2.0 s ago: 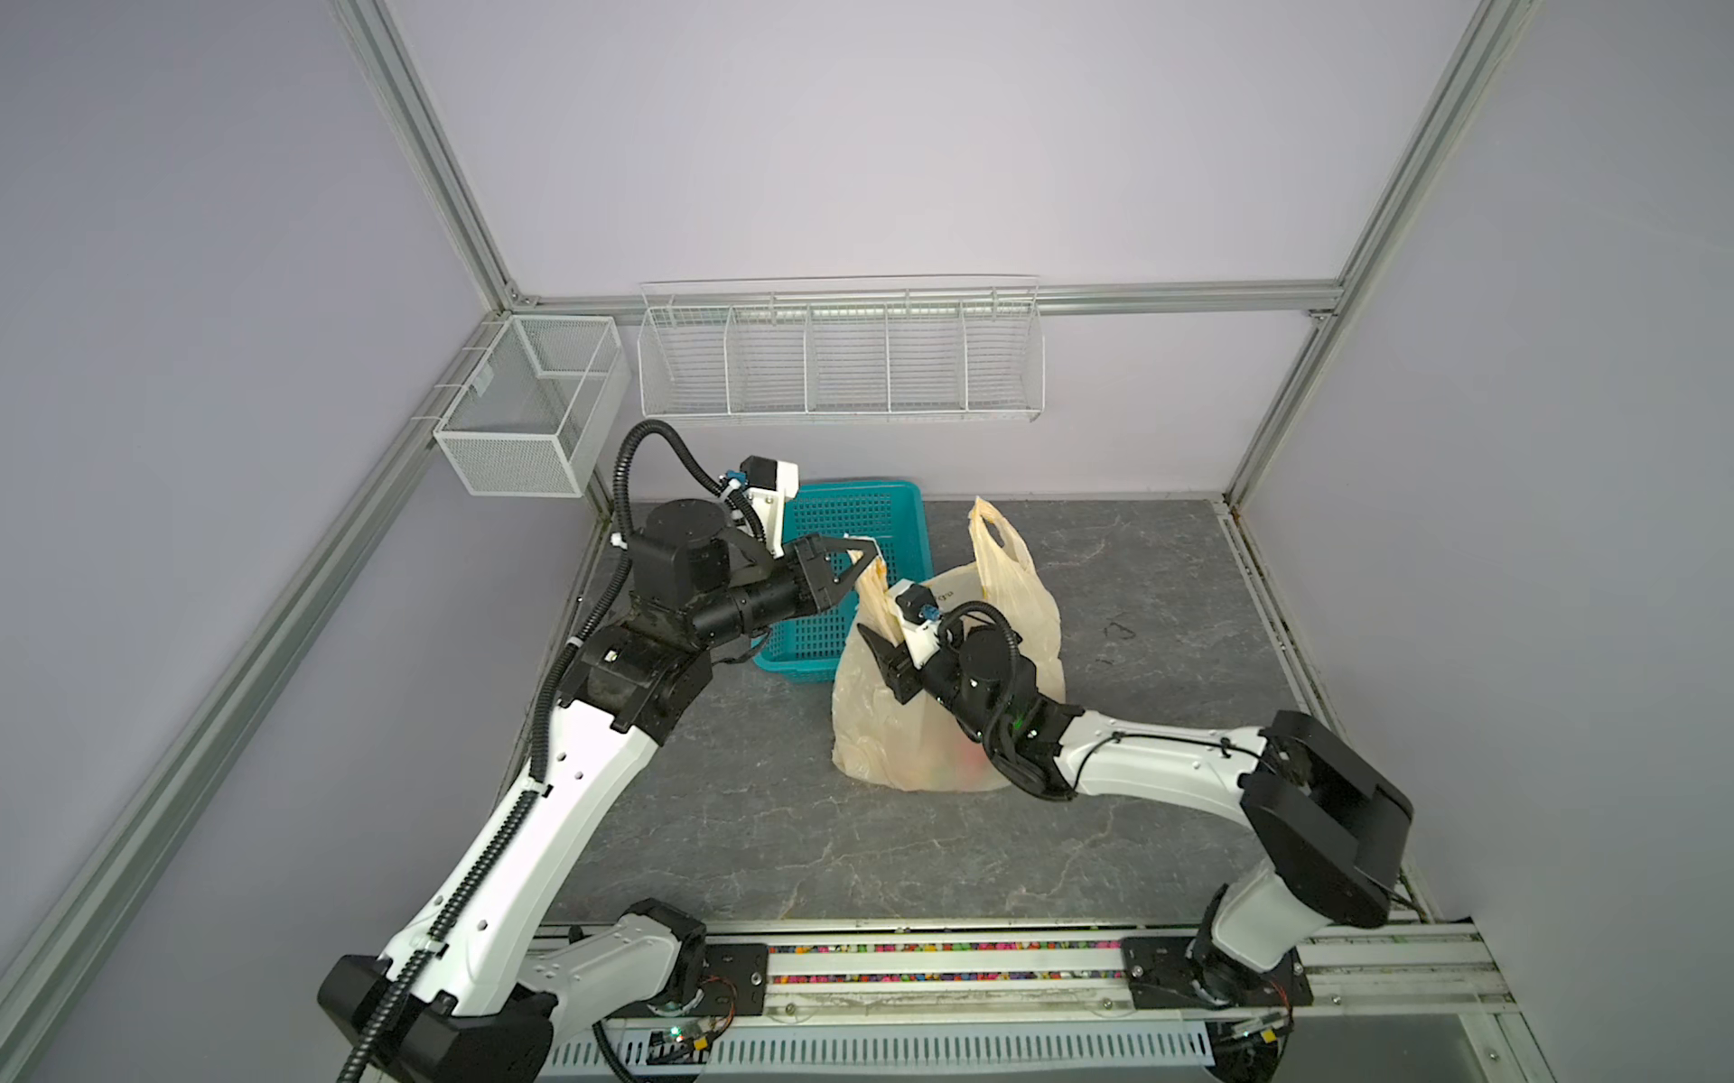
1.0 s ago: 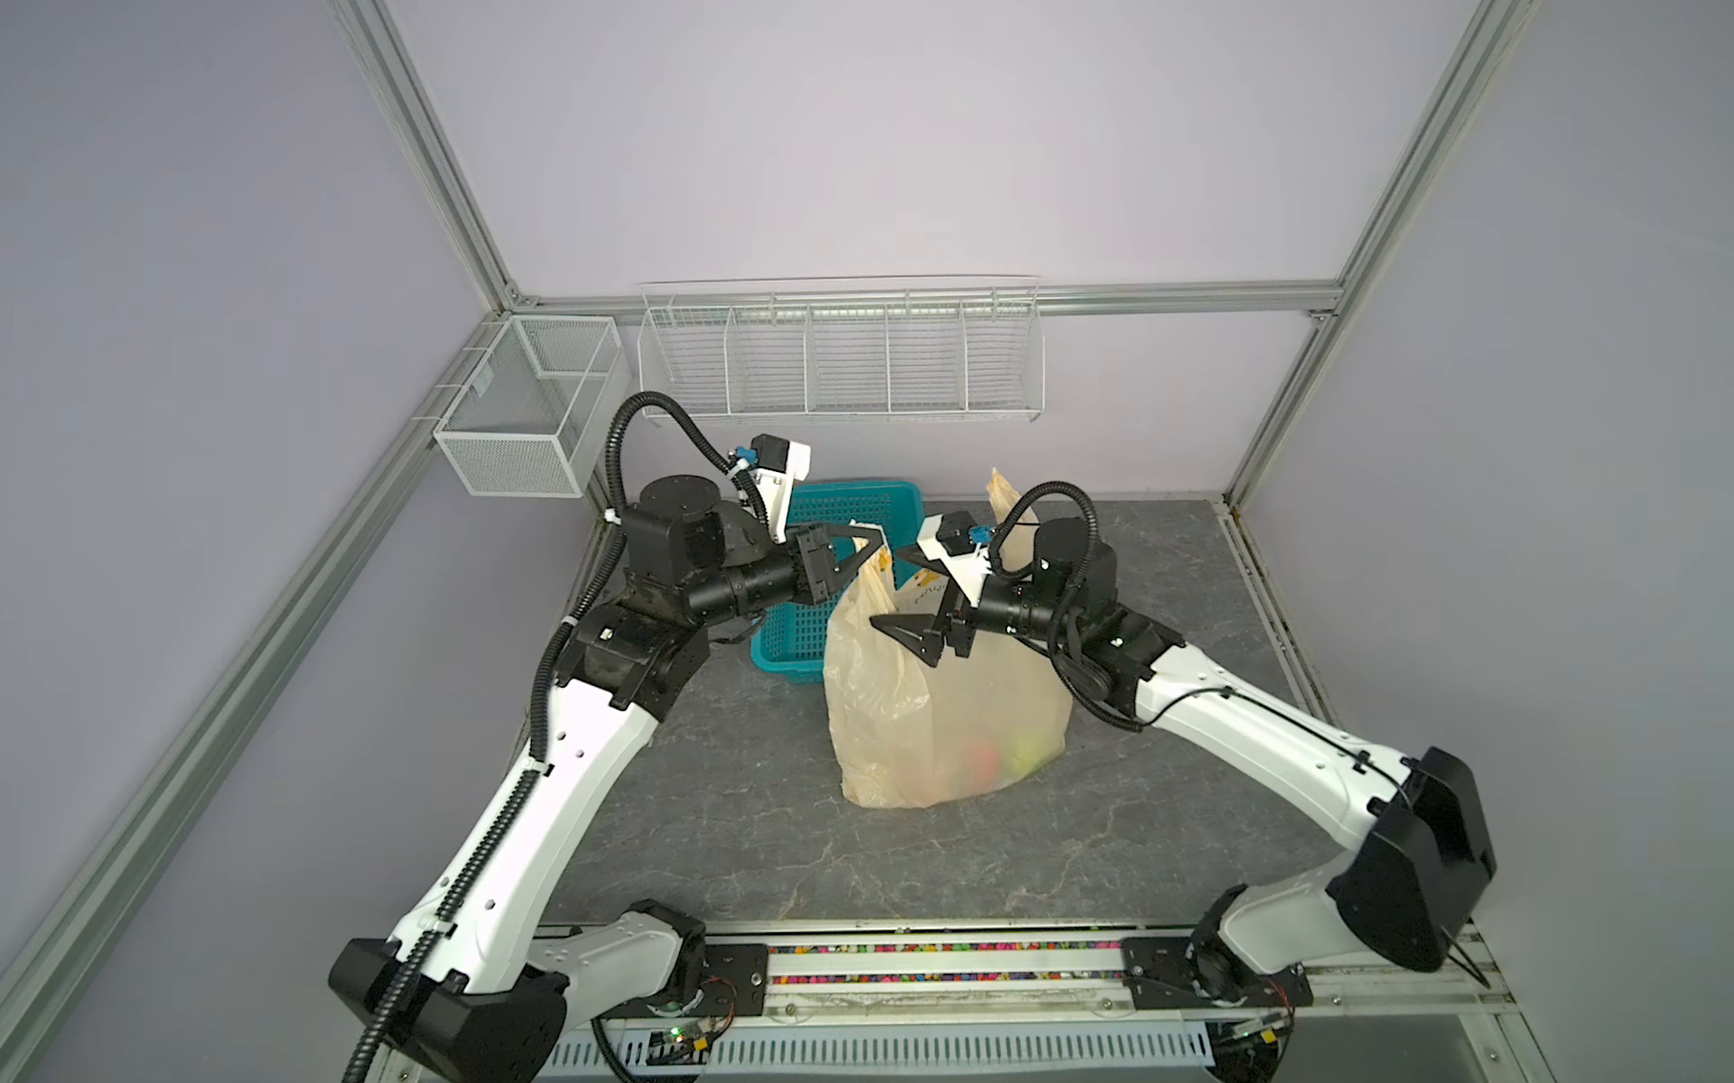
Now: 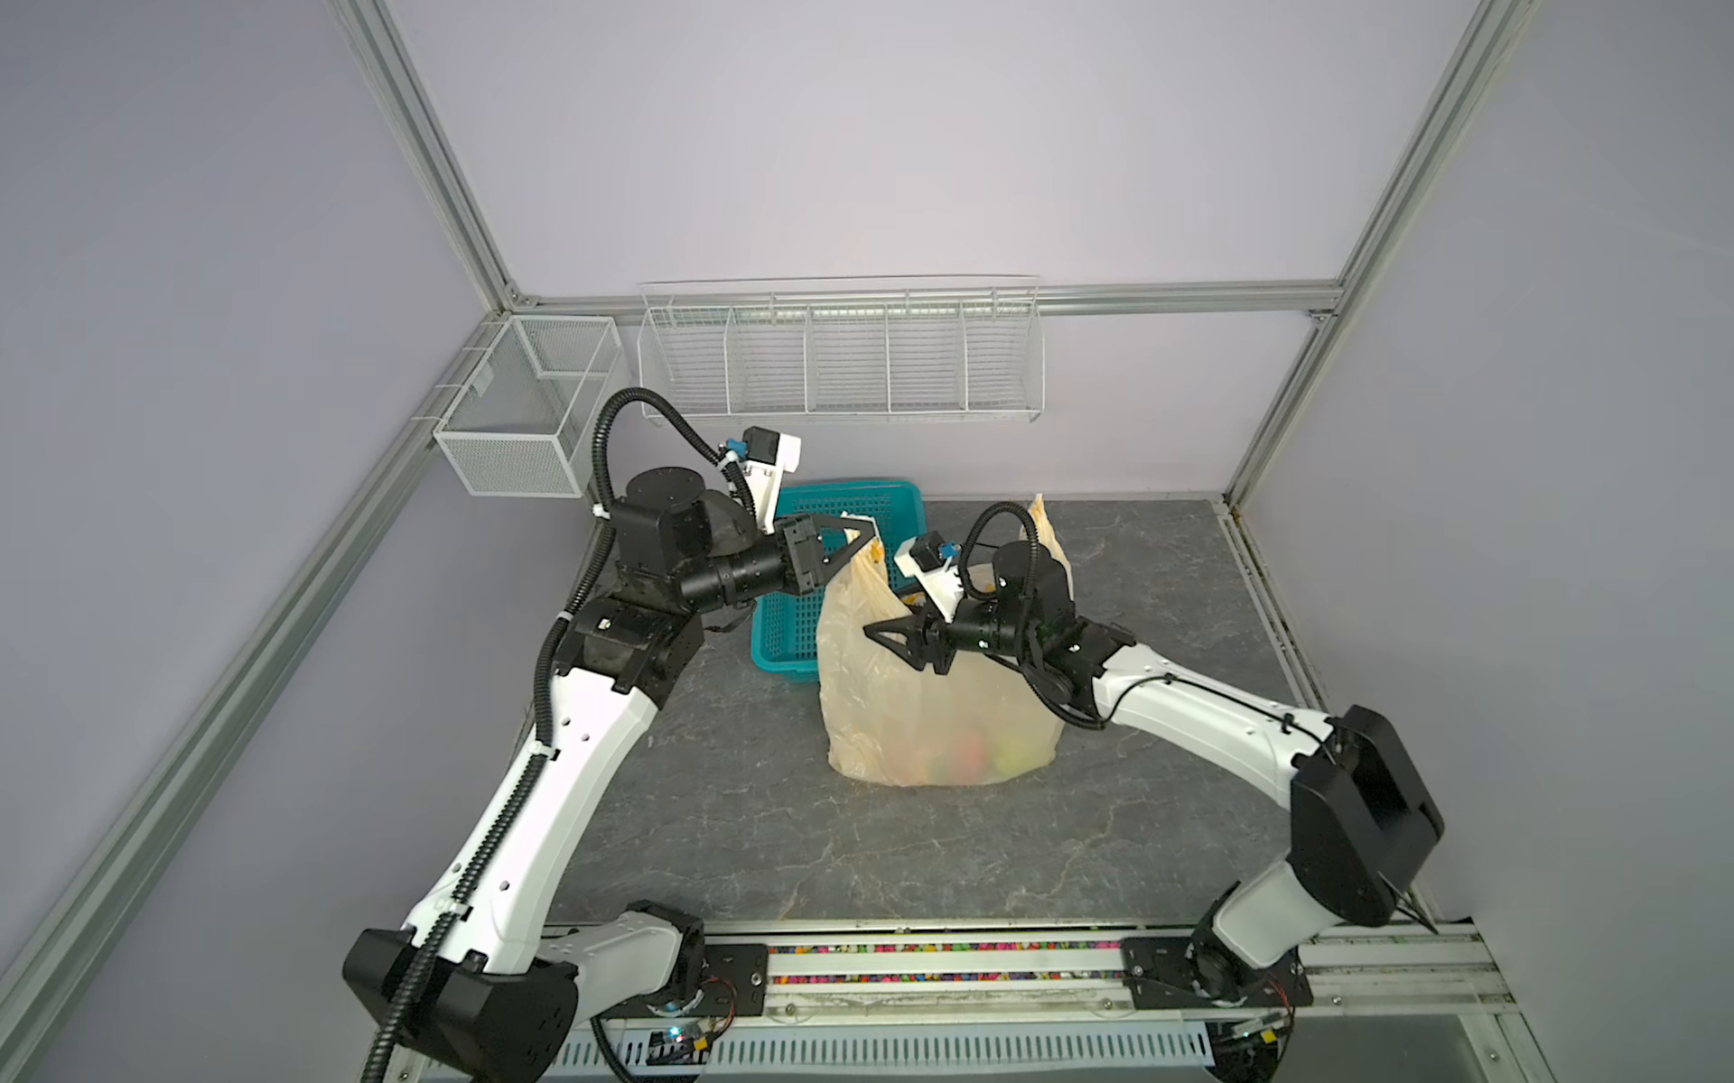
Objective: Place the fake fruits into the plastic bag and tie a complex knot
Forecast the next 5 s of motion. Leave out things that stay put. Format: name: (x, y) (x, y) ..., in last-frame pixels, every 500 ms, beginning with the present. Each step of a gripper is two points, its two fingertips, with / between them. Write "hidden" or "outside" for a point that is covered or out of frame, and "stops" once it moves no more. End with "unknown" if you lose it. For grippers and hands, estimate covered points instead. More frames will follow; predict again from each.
robot's left gripper: (869, 529)/(870, 529) (869, 528)/(870, 528) (858, 527)/(859, 526) (851, 522)/(852, 521) (851, 532)/(853, 531) (857, 526)/(859, 526) (857, 530)/(858, 530) (857, 532)/(859, 532) (850, 528)/(853, 528) (760, 483)/(813, 494) (895, 511)/(943, 554)
robot's right gripper: (868, 626)/(883, 598) (859, 633)/(899, 580) (811, 602)/(872, 572) (841, 556)/(884, 548) (868, 585)/(881, 583) (840, 610)/(897, 584) (891, 629)/(952, 577) (997, 582)/(1049, 545) (990, 577)/(997, 570) (997, 591)/(998, 589) (997, 595)/(998, 594)

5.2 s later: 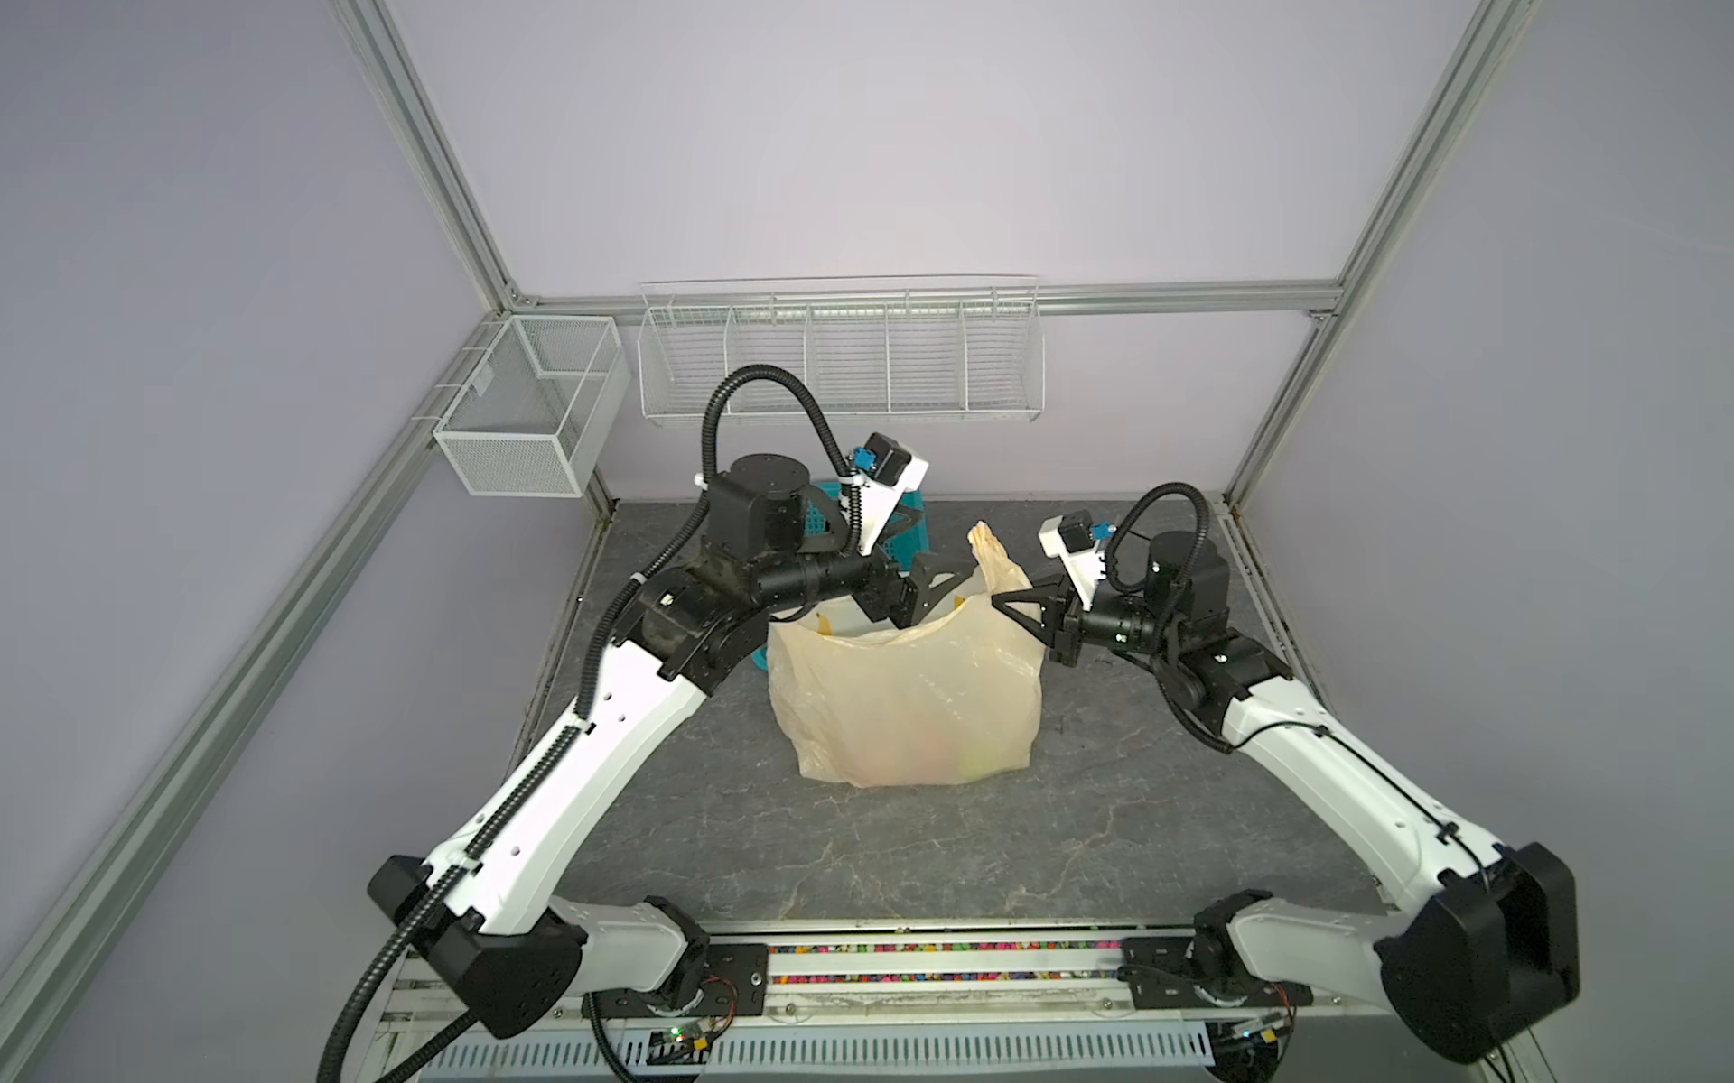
robot's left gripper: (921, 518)/(969, 568) (981, 533)/(1000, 561) (994, 550)/(995, 552) (990, 547)/(991, 548) (985, 546)/(987, 547) (985, 548)/(986, 549) (980, 548)/(982, 548) stops
robot's right gripper: (995, 599)/(996, 598) (992, 612)/(993, 610) (980, 617)/(1003, 562) (952, 615)/(954, 605) (953, 626)/(974, 586) (939, 581)/(989, 554) (963, 566)/(1000, 562) (972, 602)/(987, 599) (960, 620)/(986, 609) (975, 639)/(1026, 589) (973, 613)/(986, 565)

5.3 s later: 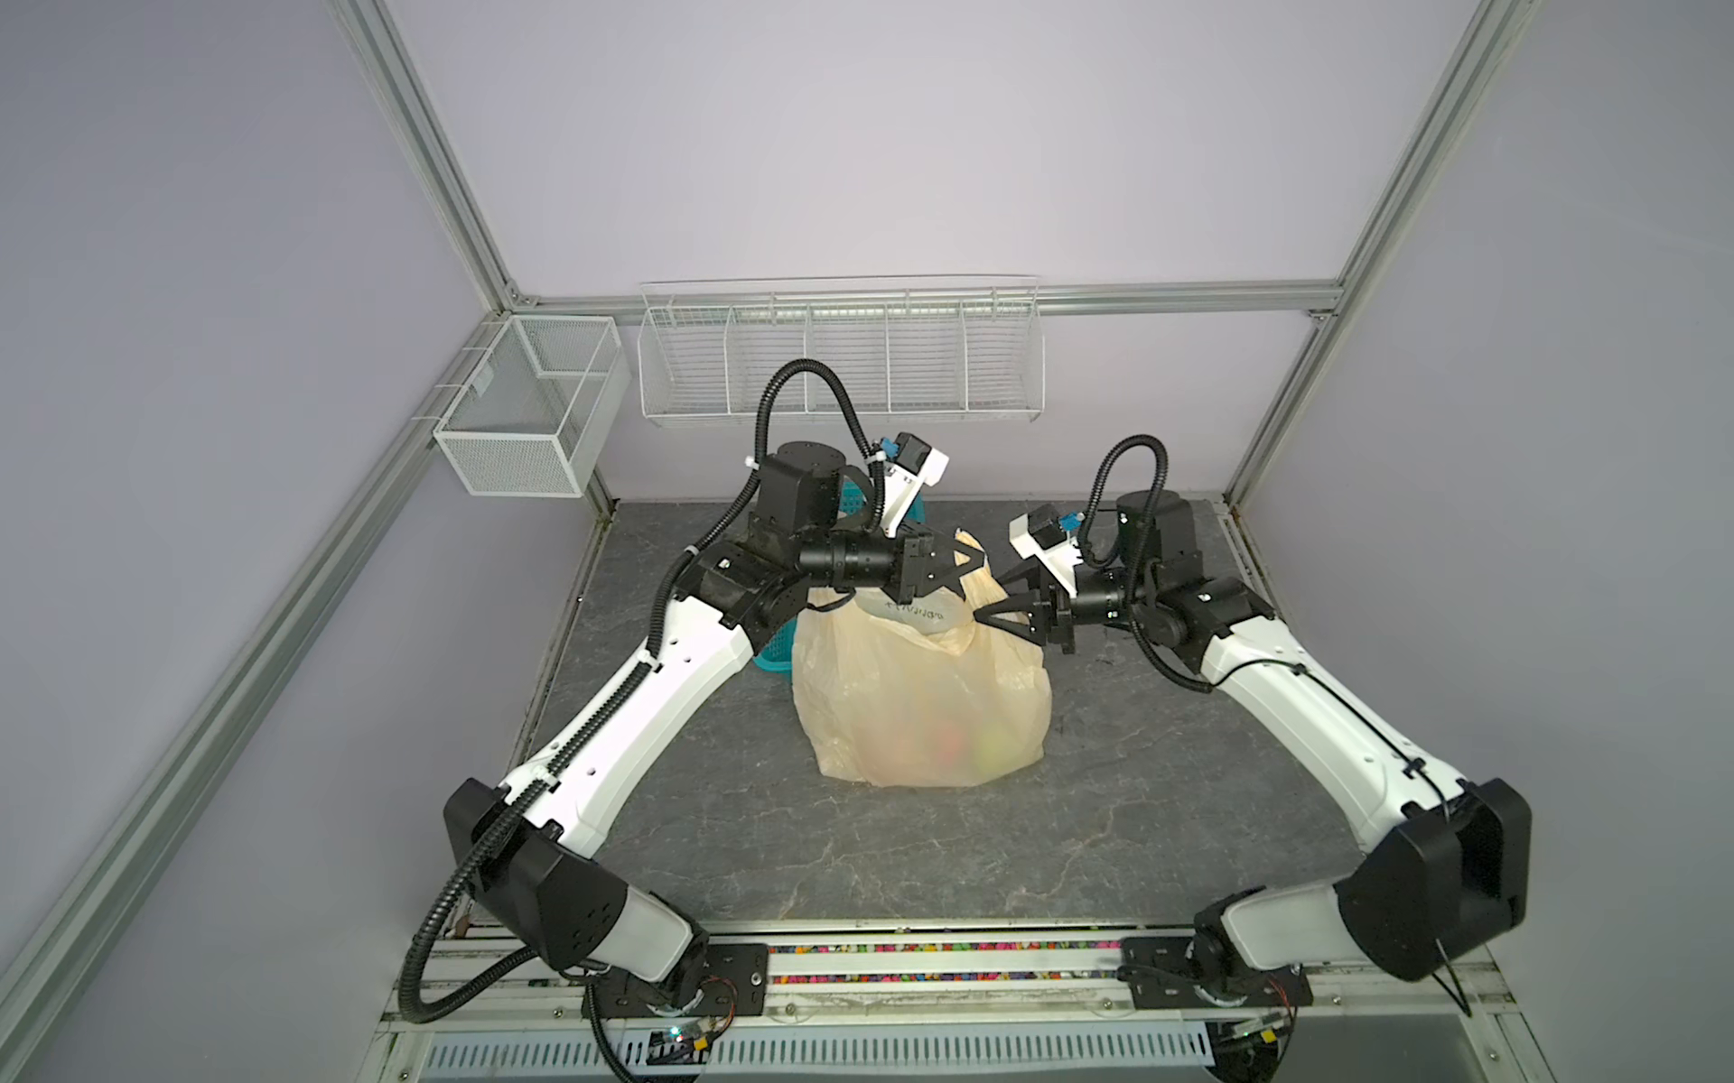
robot's left gripper: (980, 559)/(981, 560) (949, 544)/(981, 567) (792, 569)/(844, 606) (806, 568)/(845, 599) (835, 565)/(851, 588) (840, 558)/(861, 597) (853, 566)/(861, 586) (889, 597)/(889, 598) (928, 615)/(929, 617) stops

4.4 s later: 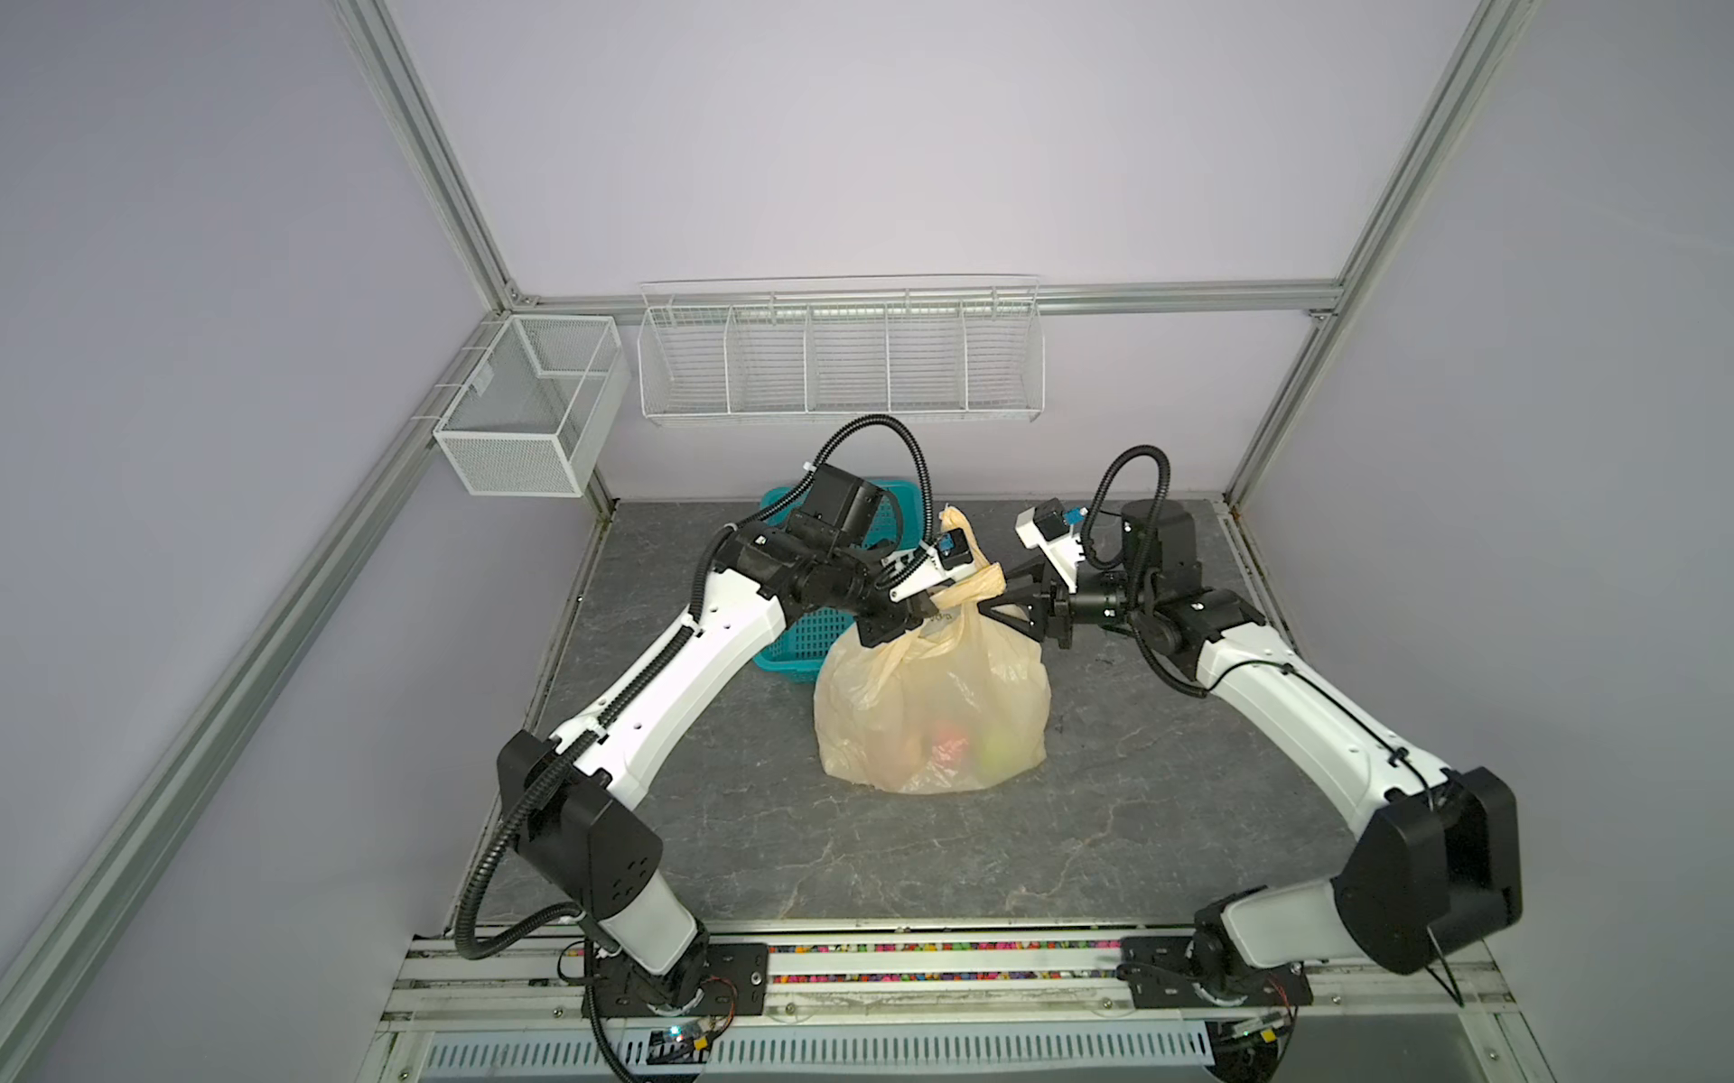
robot's left gripper: (935, 611)/(935, 614) (934, 609)/(935, 612) (932, 612)/(933, 615) (932, 610)/(932, 612) (929, 607)/(930, 609) (933, 606)/(933, 608) (930, 603)/(931, 607) (900, 563)/(926, 605) (957, 526)/(976, 564) (949, 570)/(950, 572) (949, 582)/(951, 584)
robot's right gripper: (980, 607)/(985, 589) (970, 609)/(981, 568) (955, 603)/(966, 561) (953, 600)/(962, 562) (954, 588)/(958, 573) (952, 595)/(958, 569) (955, 584)/(955, 581) (966, 591)/(967, 590) stops

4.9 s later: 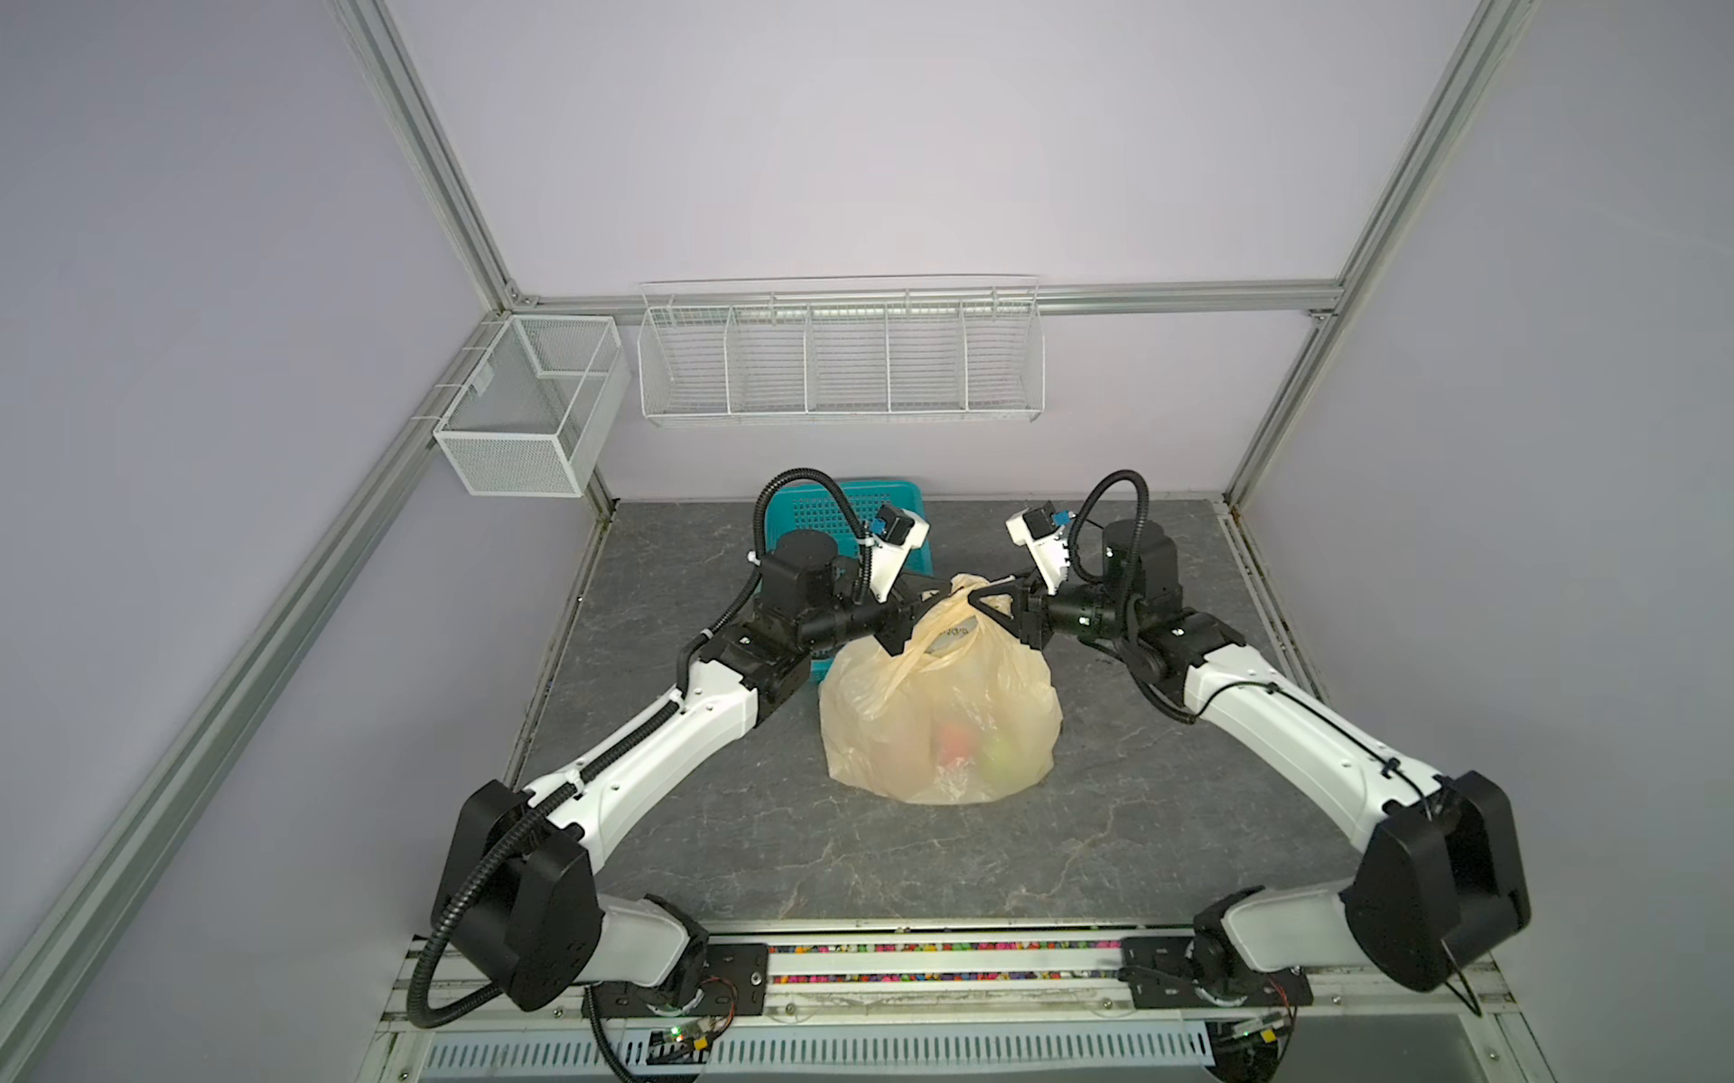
robot's left gripper: (947, 586)/(948, 587) (965, 592)/(966, 593) (960, 616)/(961, 617) (960, 626)/(962, 628) (962, 632)/(964, 634) (966, 638)/(968, 640) (948, 647)/(973, 683) (903, 591)/(939, 638) (930, 603)/(957, 647) (953, 614)/(965, 639) (952, 625)/(954, 627)

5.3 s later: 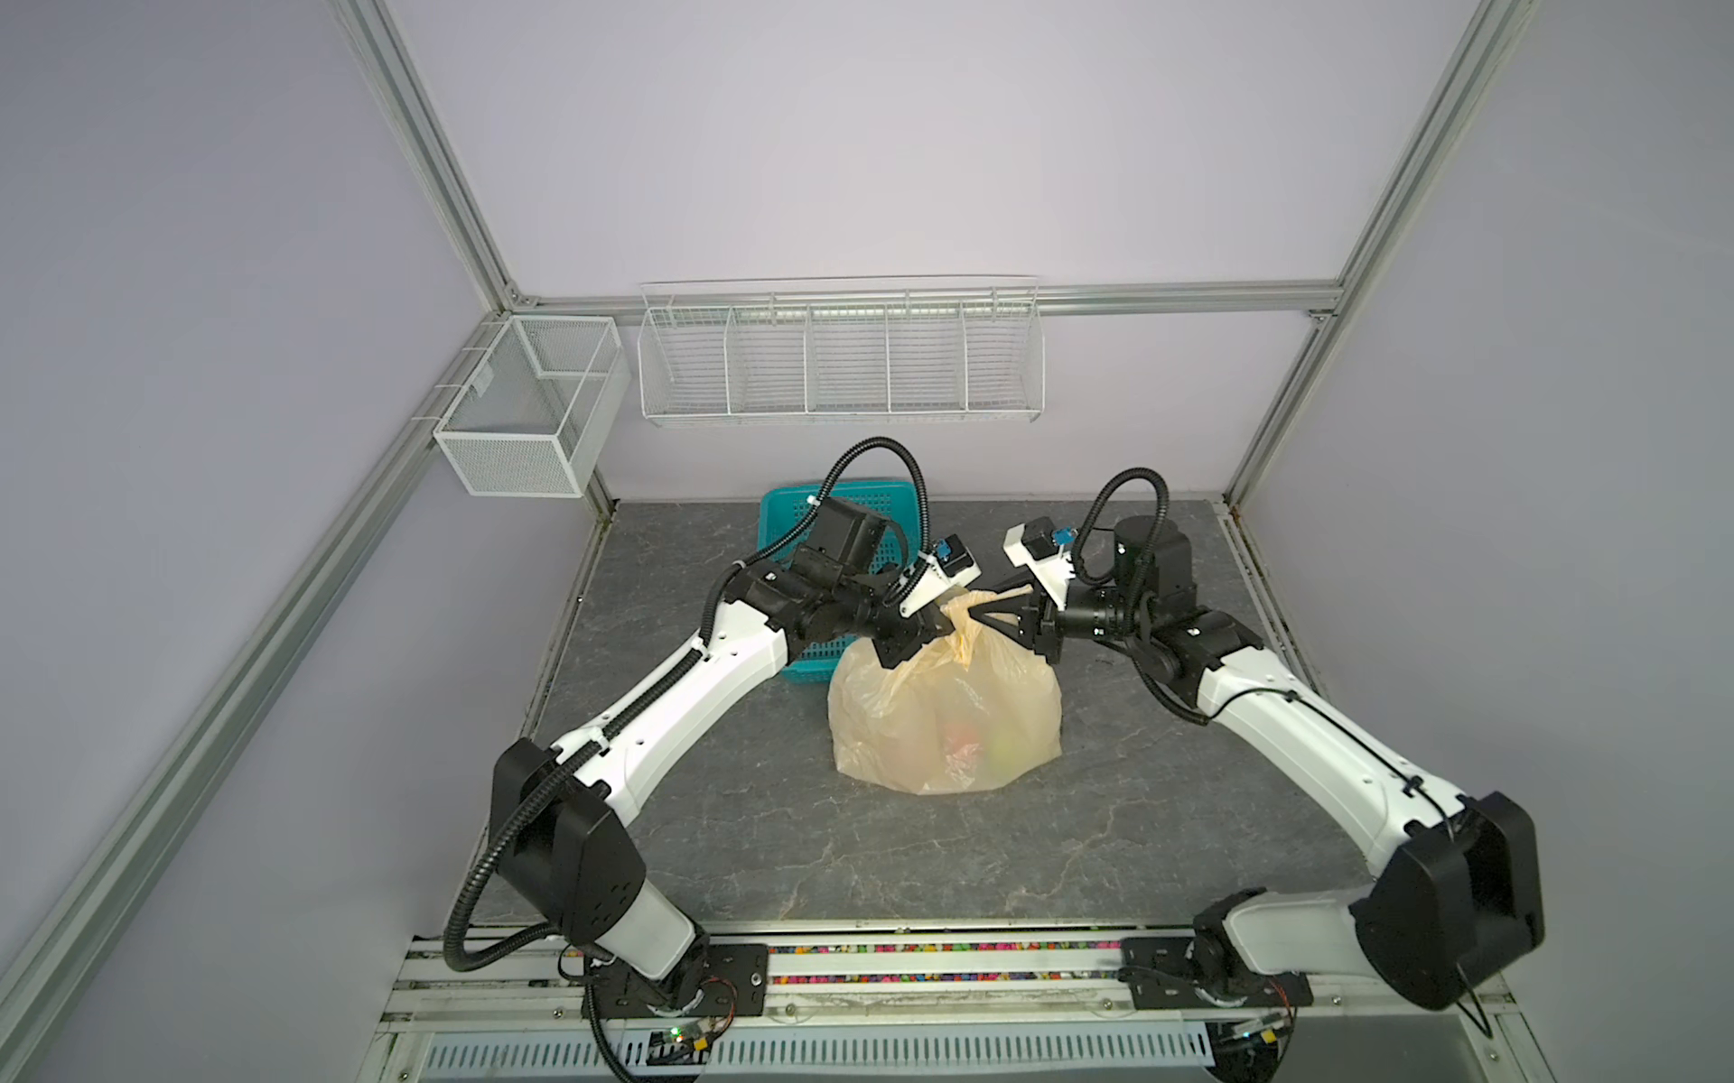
robot's left gripper: (951, 627)/(952, 629) (947, 631)/(948, 633) (948, 635)/(948, 637) (933, 622)/(941, 642) (914, 616)/(924, 635) (928, 603)/(930, 605) (952, 625)/(954, 626) (965, 626)/(983, 639) (946, 650)/(971, 671) (962, 634)/(992, 658) (937, 629)/(977, 667)
robot's right gripper: (971, 610)/(976, 598) (967, 639)/(978, 598) (954, 638)/(960, 601) (954, 620)/(955, 618) (957, 607)/(958, 606) (958, 610)/(959, 608) (959, 590)/(960, 589) stops

